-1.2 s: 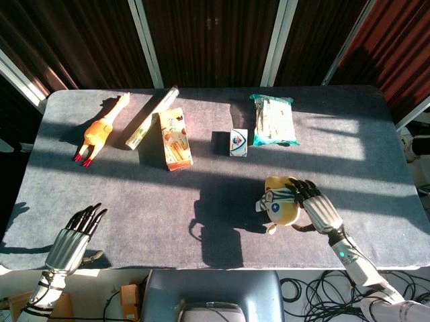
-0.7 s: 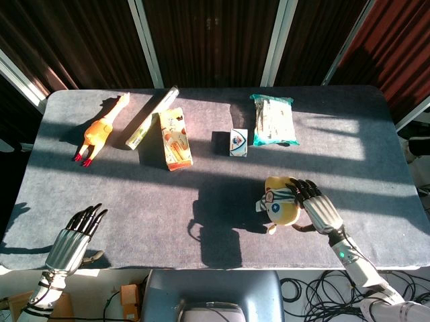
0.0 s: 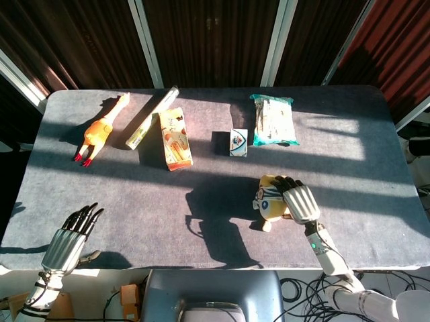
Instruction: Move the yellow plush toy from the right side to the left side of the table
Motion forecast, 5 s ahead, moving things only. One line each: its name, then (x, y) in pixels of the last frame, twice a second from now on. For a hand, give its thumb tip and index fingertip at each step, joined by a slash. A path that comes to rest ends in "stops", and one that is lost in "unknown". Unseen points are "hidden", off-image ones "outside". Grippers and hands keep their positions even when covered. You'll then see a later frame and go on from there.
yellow plush toy: (274, 199) (240, 197) (190, 222) (192, 211) (192, 211) (192, 211) (193, 208) (191, 204) (177, 198) (142, 190) (134, 191)
left robot hand: (99, 252)/(103, 209) (98, 250)/(101, 208) (94, 250)/(98, 207) (94, 251)/(100, 208) (107, 251)/(117, 210) (149, 249)/(166, 214) (173, 236)/(195, 207) (188, 224)/(211, 201) (171, 219)/(189, 199) (138, 211)/(154, 188) (130, 216)/(146, 185)
right robot hand: (282, 216)/(271, 182) (252, 216)/(241, 182) (204, 235)/(187, 203) (212, 229)/(195, 192) (266, 231)/(252, 191) (332, 239)/(330, 195) (339, 246)/(336, 201) (342, 253)/(338, 207) (341, 256)/(333, 210) (339, 256)/(331, 210) (338, 256)/(329, 210)

